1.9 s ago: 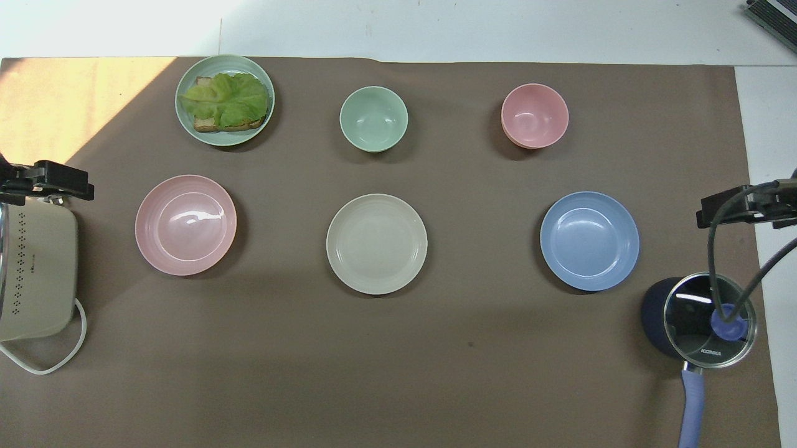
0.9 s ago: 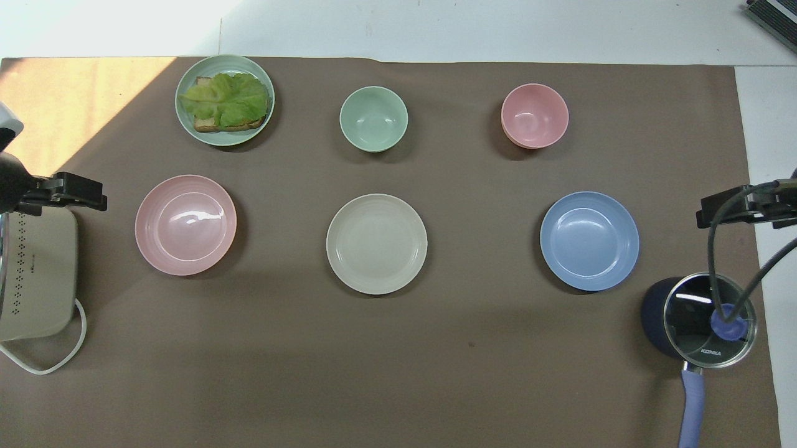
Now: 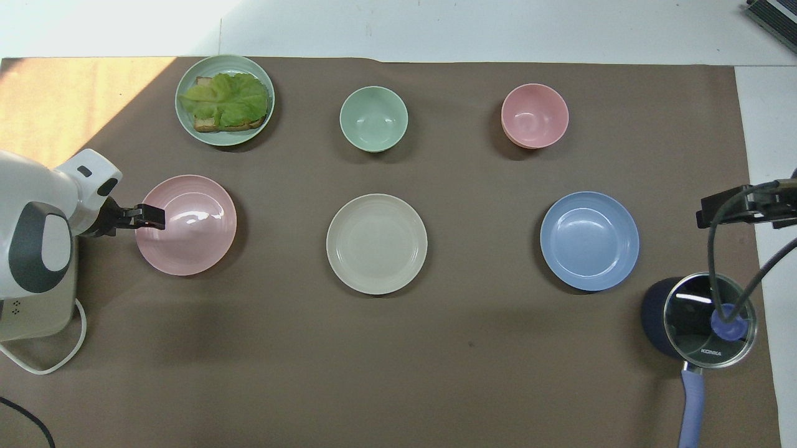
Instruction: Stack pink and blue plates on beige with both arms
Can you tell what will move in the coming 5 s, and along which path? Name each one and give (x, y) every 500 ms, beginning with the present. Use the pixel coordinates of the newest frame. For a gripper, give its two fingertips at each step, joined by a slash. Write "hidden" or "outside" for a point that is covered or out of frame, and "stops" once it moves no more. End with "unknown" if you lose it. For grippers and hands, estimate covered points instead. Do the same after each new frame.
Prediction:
pink plate: (186, 224) (186, 224) (187, 230) (186, 230) (220, 218) (311, 227) (372, 243) stops
robot's left gripper: (159, 221)/(113, 228) (161, 229)/(117, 237) (151, 243)/(140, 245) (133, 238)/(131, 239) (143, 228)/(141, 229) (277, 236)/(275, 237) (325, 250)/(321, 251) (317, 238)/(277, 249) (186, 213)/(130, 222) (111, 200)/(49, 210) (106, 203)/(43, 212)
robot's right gripper: (773, 220)/(703, 220) (773, 220)/(703, 220) (773, 220)/(703, 220) (773, 220)/(703, 220) (773, 220)/(703, 220) (774, 219)/(703, 219) (774, 217)/(704, 216) (780, 212)/(709, 210) (778, 198)/(708, 197) (736, 183)/(675, 184) (700, 193)/(651, 194)

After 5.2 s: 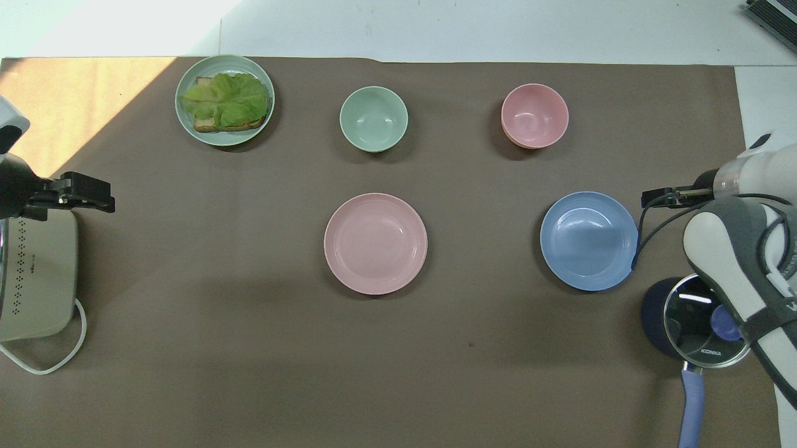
blue plate: (589, 240) (589, 240) (584, 241) (572, 226) (511, 209) (425, 211) (372, 240) stops
robot's right gripper: (690, 201)/(643, 203) (653, 225)/(613, 224) (632, 234)/(610, 233) (618, 225)/(616, 225) (572, 205)/(570, 205) (473, 218)/(471, 217) (424, 245)/(422, 245) (424, 244)/(421, 243) (440, 241)/(406, 236) (527, 207)/(480, 196) (672, 199)/(617, 184)

